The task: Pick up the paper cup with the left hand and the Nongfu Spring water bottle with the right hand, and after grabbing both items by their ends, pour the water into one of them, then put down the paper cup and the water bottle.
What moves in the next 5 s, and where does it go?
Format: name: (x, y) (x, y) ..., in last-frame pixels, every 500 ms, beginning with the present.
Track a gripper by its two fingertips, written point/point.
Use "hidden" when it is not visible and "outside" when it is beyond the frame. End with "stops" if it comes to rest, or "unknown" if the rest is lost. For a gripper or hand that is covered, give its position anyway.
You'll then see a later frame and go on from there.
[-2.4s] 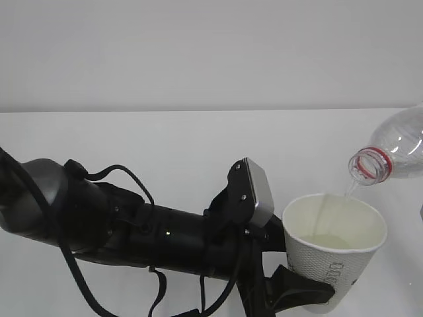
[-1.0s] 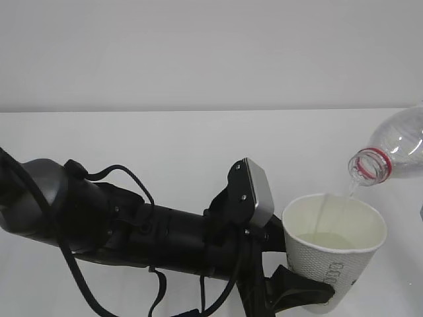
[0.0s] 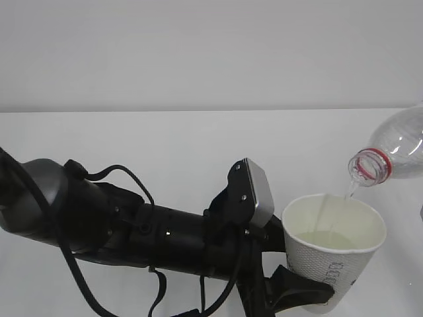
clear water bottle with red label: (395, 146) (395, 146) (395, 145) (395, 145) (395, 144) (395, 144) (396, 143) (396, 142) (396, 140) (397, 137) (400, 128)
robot's right gripper: (421, 132)/outside (421, 132)/outside (421, 130)/outside (422, 128)/outside (422, 128)/outside (422, 128)/outside (422, 128)/outside (422, 126)/outside (422, 126)/outside outside outside

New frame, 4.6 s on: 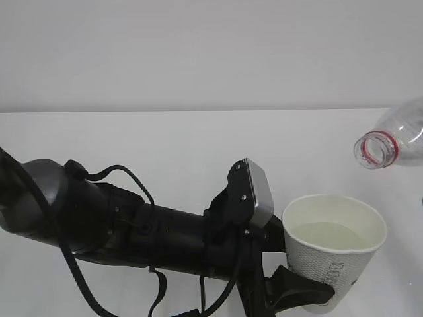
clear water bottle with red label: (397, 137) (401, 127) (406, 109) (412, 89) hidden (415, 149) (414, 160) (412, 165) (407, 165) (405, 166) (401, 166)
robot's right gripper: outside outside outside outside outside outside outside (418, 135)/outside (410, 137)/outside (399, 144)/outside (390, 147)/(420, 147)

